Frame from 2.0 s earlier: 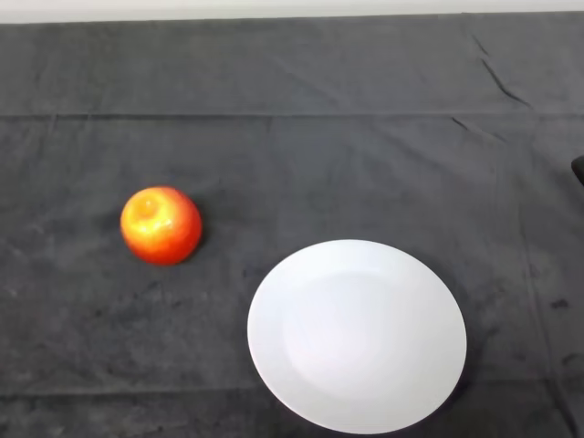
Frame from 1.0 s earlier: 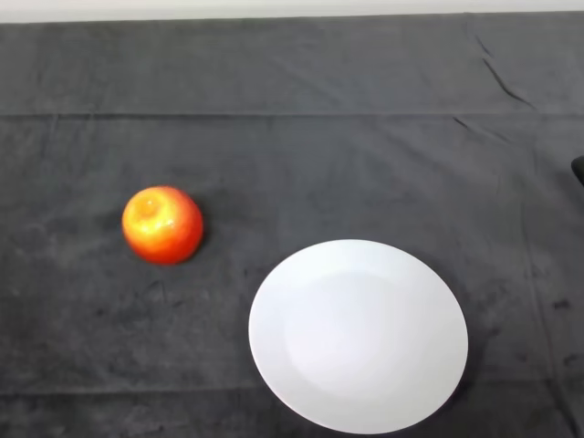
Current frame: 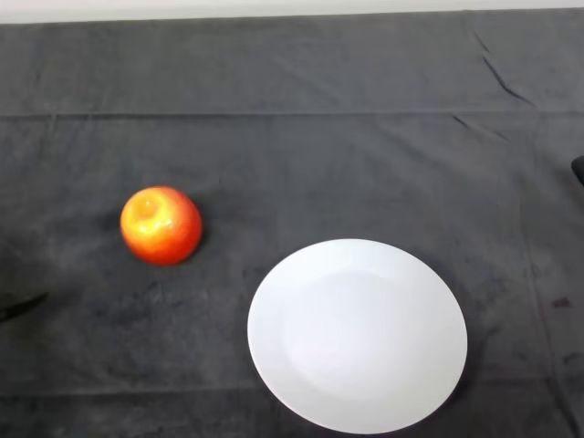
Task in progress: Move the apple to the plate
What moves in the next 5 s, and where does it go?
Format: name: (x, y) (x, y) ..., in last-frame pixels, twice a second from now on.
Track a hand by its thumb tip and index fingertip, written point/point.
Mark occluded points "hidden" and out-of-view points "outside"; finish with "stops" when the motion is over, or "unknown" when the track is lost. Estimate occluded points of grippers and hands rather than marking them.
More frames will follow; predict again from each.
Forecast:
red-yellow apple: (162, 225) (162, 225) (162, 225) (162, 225) (162, 225) (169, 225) (195, 206) (246, 194) (300, 220) (345, 270) (369, 287)
left black robot hand: (46, 296)/(0, 173) (112, 308)/(0, 160) (153, 265)/(0, 120) (174, 266)/(27, 111) (213, 256)/(83, 99) (224, 248)/(191, 169) (242, 237)/(229, 162) (291, 232)/(288, 150) (345, 261)/(348, 180) (386, 318)/(399, 236) (407, 338)/(424, 258)

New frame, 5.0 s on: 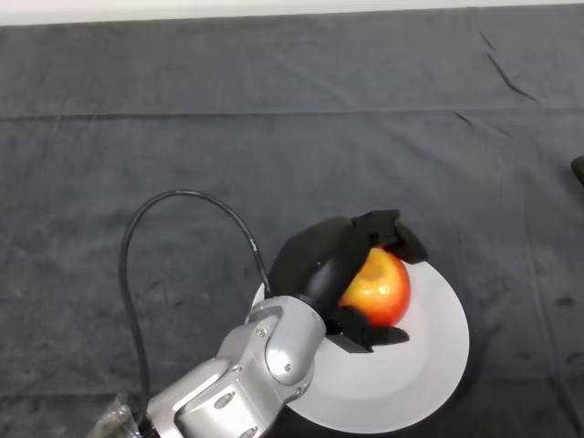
red-yellow apple: (369, 287) (390, 304) (388, 276) (391, 304) (383, 287) (385, 284) stops
left black robot hand: (407, 338)/(424, 258) (385, 370)/(386, 187) (339, 287)/(300, 88) (243, 236)/(121, 53) (156, 217)/(0, 78) (55, 221)/(0, 100) outside outside outside outside outside

